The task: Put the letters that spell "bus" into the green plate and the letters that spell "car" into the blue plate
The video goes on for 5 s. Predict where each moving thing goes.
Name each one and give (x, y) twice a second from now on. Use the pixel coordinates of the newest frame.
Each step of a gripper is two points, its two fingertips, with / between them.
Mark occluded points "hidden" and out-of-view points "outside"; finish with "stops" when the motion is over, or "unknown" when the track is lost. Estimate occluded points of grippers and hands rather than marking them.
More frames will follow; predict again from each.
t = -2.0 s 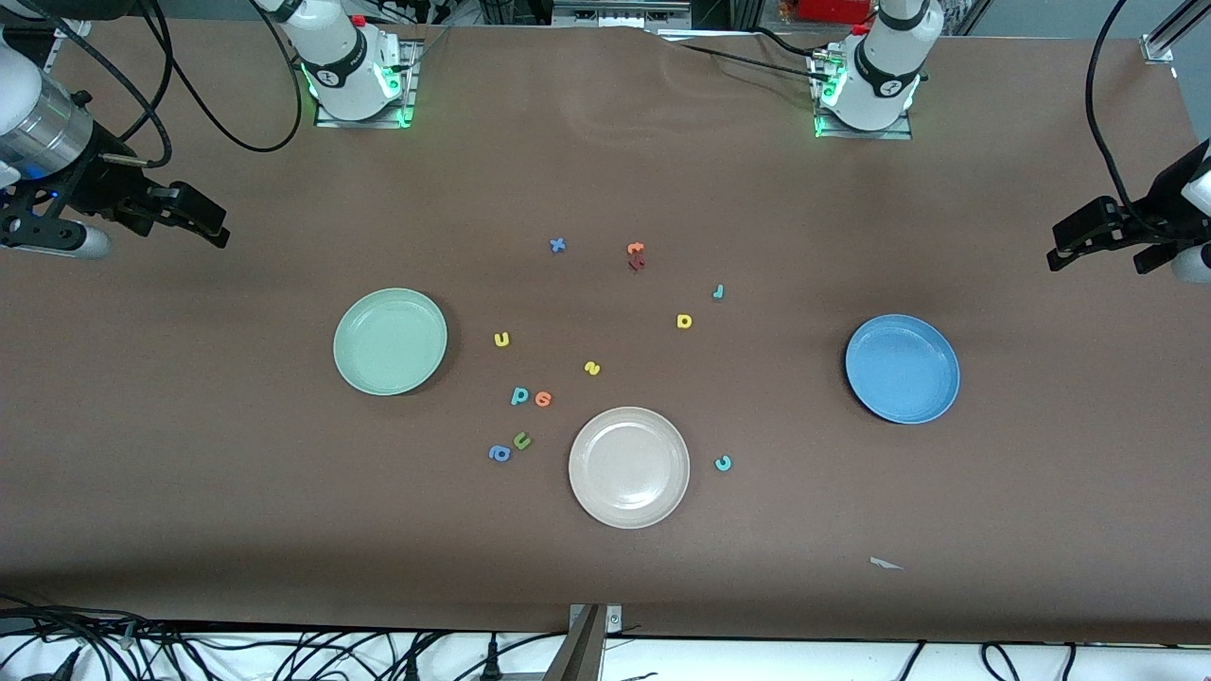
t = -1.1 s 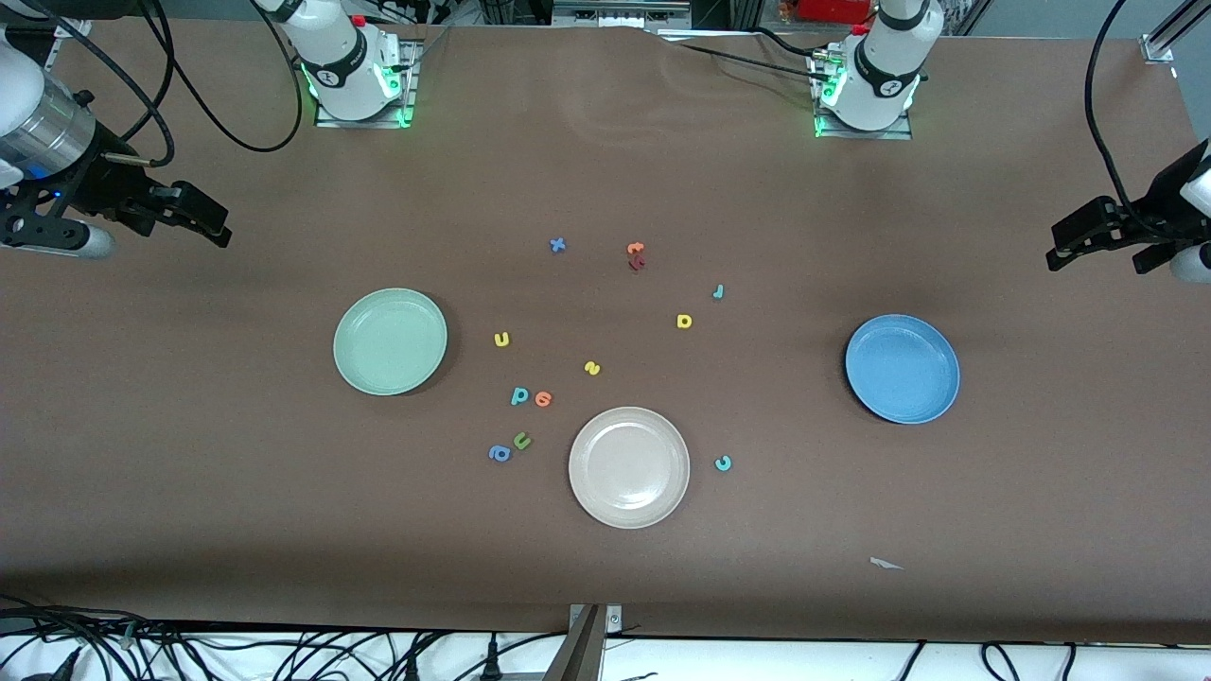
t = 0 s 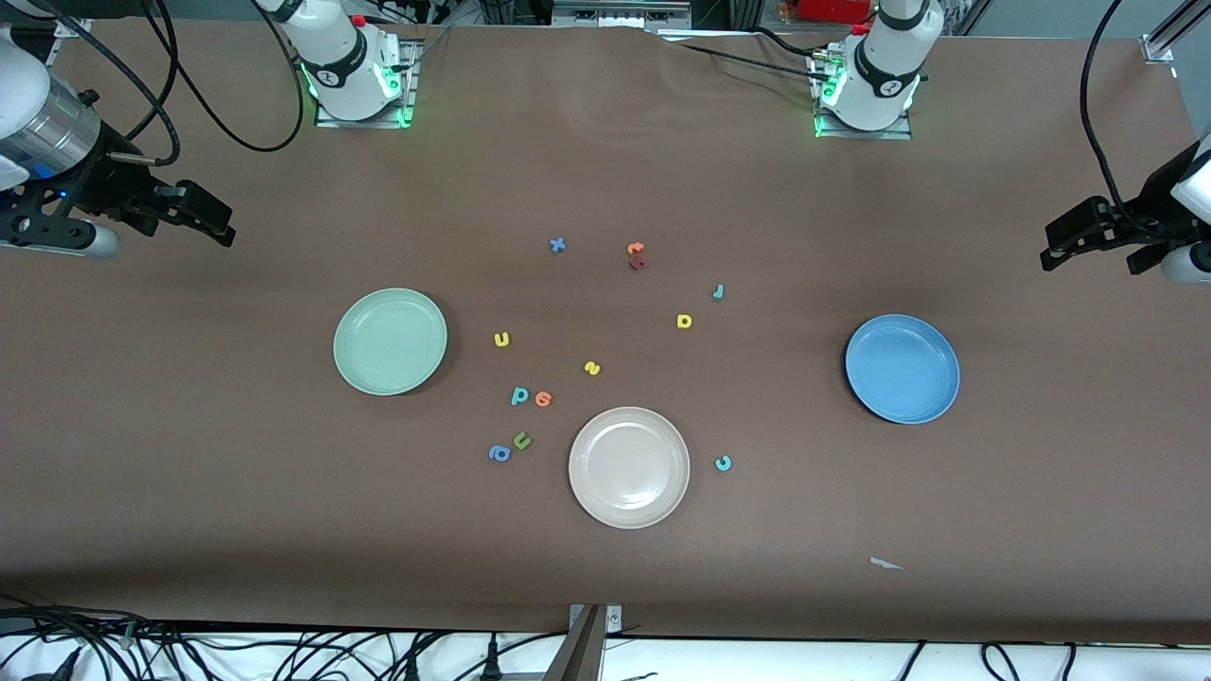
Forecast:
robot's left gripper: (1046, 262)/(1126, 265) (1046, 262)/(1126, 265) (1046, 262)/(1126, 265) (1045, 262)/(1126, 266) (1043, 263)/(1123, 266) (1040, 264)/(1120, 267) (1040, 264)/(1120, 267) (1040, 264)/(1119, 268) (1040, 264)/(1119, 268) (1039, 265)/(1118, 268) (968, 298)/(1041, 302)
robot's right gripper: (158, 231)/(229, 240) (160, 231)/(230, 240) (163, 231)/(233, 240) (164, 231)/(234, 239) (164, 231)/(235, 240) (165, 231)/(235, 240) (165, 231)/(235, 240) (165, 231)/(235, 240) (165, 231)/(235, 240) (166, 231)/(236, 240) (217, 241)/(285, 247)

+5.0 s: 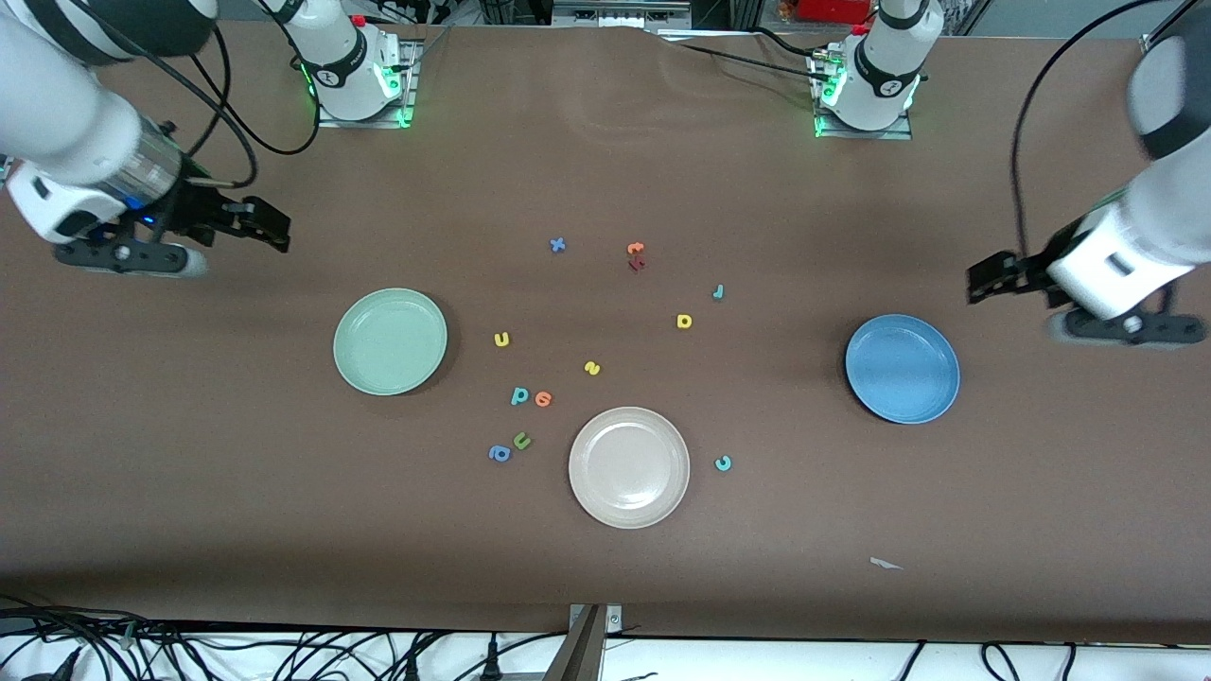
robot's left gripper: (973, 295)/(1046, 299) (824, 382)/(887, 379) (751, 440)/(806, 436) (720, 447)/(770, 435) (707, 451)/(753, 434) (707, 449)/(751, 433) (712, 453)/(753, 438) (718, 458)/(757, 442) stops
robot's right gripper: (214, 240)/(283, 246) (328, 279)/(390, 281) (451, 317)/(504, 324) (472, 339)/(509, 343) (481, 345)/(516, 348) (490, 340)/(521, 343) (499, 340)/(513, 341) (464, 335)/(478, 335) (372, 338)/(387, 337) (375, 332)/(403, 330) (388, 339)/(436, 348)

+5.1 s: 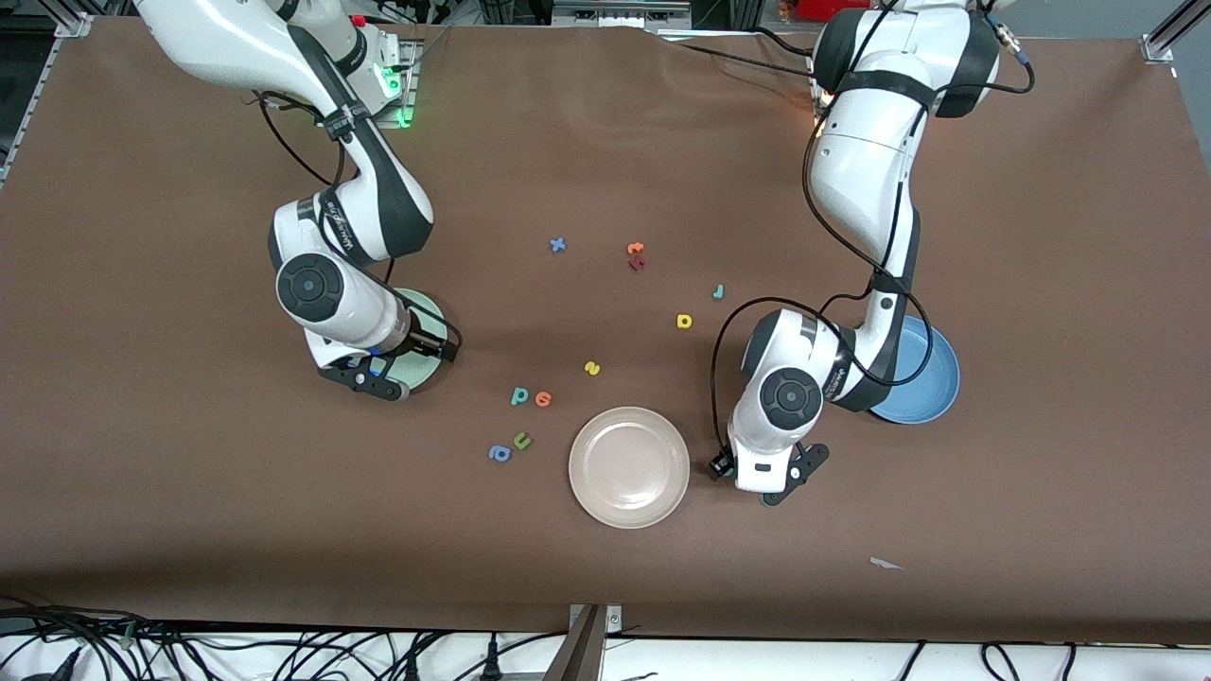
teal letter b: (518, 395) hidden hidden hidden hidden hidden hidden hidden hidden hidden (416, 320)
robot's left gripper: (718, 467)/(750, 437) (717, 469)/(749, 438) (719, 475)/(752, 442) (718, 473)/(750, 439) (718, 471)/(749, 438) (724, 466)/(741, 449) (725, 465)/(738, 452) (727, 464)/(737, 453) (736, 447)/(747, 437) (746, 429)/(758, 419) (765, 406)/(778, 397)
robot's right gripper: (401, 339)/(444, 355) (474, 357)/(498, 393) (504, 367)/(519, 405) (508, 376)/(520, 409) (513, 386)/(520, 402) (506, 386)/(513, 400) (437, 357)/(448, 370) (401, 329)/(415, 342) (388, 316)/(421, 346) (466, 300)/(501, 330) (547, 323)/(574, 341)

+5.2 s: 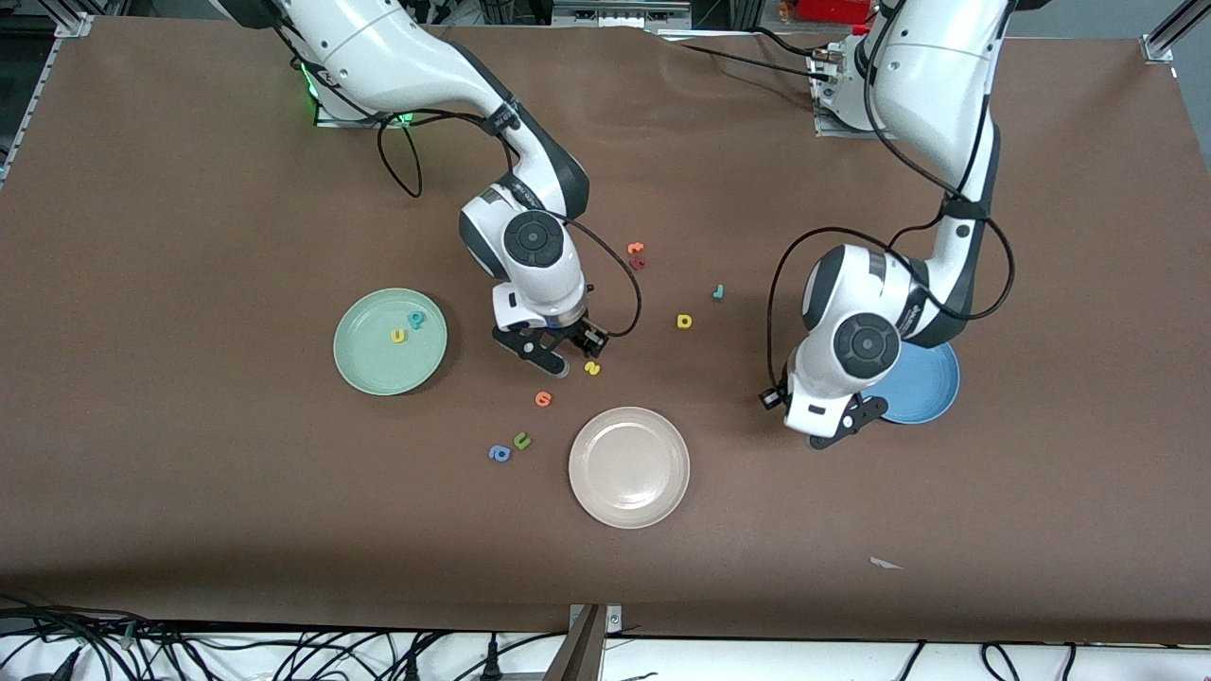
yellow letter s: (592, 367) (592, 367) (592, 367) (592, 367) hidden hidden hidden hidden hidden (386, 337) (386, 337)
robot's left gripper: (777, 394)/(790, 386) (813, 366)/(827, 360) (868, 356)/(883, 353) (901, 360)/(929, 360) (855, 356)/(907, 359) (770, 327)/(818, 331) (714, 290)/(759, 291) (707, 288)/(746, 289) (704, 287)/(736, 288) (709, 288)/(728, 289) (710, 290)/(721, 290)
robot's right gripper: (560, 337)/(587, 352) (578, 356)/(603, 369) (578, 358)/(602, 371) (581, 364)/(601, 374) (587, 369)/(599, 375) (569, 367)/(581, 373) (483, 359)/(498, 363) (376, 339)/(391, 340) (371, 336)/(395, 338) (327, 324)/(383, 328) (282, 308)/(344, 308)

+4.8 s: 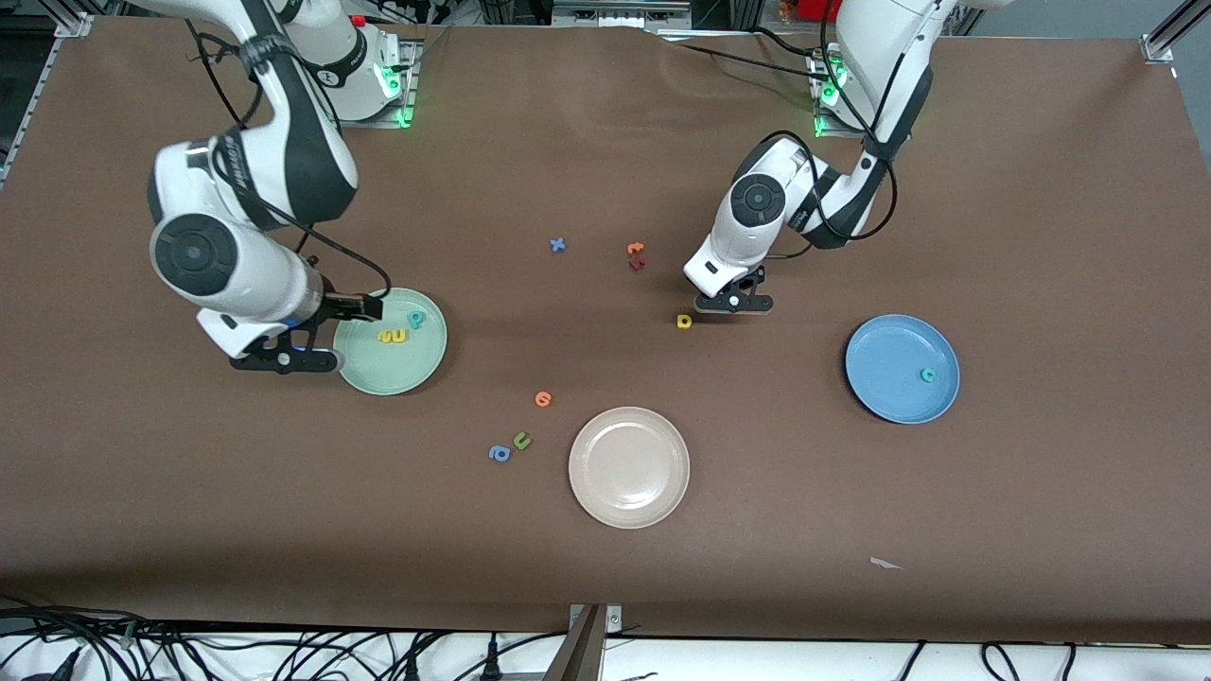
robot's left gripper: (710, 290)/(724, 290) (713, 291)/(719, 291) (766, 318)/(772, 318) (860, 347)/(866, 347) (882, 354)/(905, 356) (814, 347)/(863, 350) (722, 316)/(768, 317) (665, 309)/(708, 305) (662, 325)/(700, 322) (668, 325)/(697, 322) (672, 324)/(691, 322)
robot's right gripper: (307, 313)/(367, 316) (219, 286)/(284, 283) (215, 258)/(281, 252) (196, 234)/(264, 230) (132, 248)/(203, 244) (132, 273)/(205, 268) stops

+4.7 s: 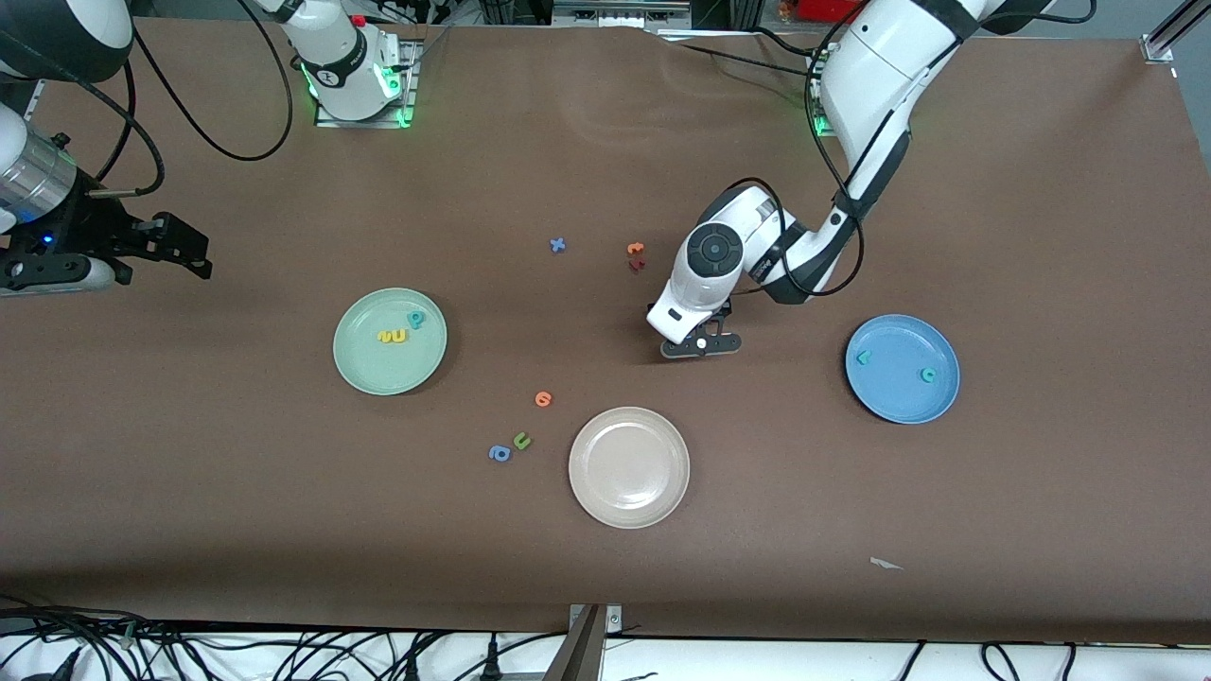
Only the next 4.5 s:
robot's left gripper: (669, 324)/(696, 322) (673, 324)/(690, 322) (683, 324)/(698, 322) (763, 349)/(779, 348) (877, 374)/(894, 376) (902, 375)/(945, 381) (941, 379)/(1000, 382) (1000, 341)/(1061, 351) (1007, 305)/(1082, 312) (1005, 286)/(1081, 294)

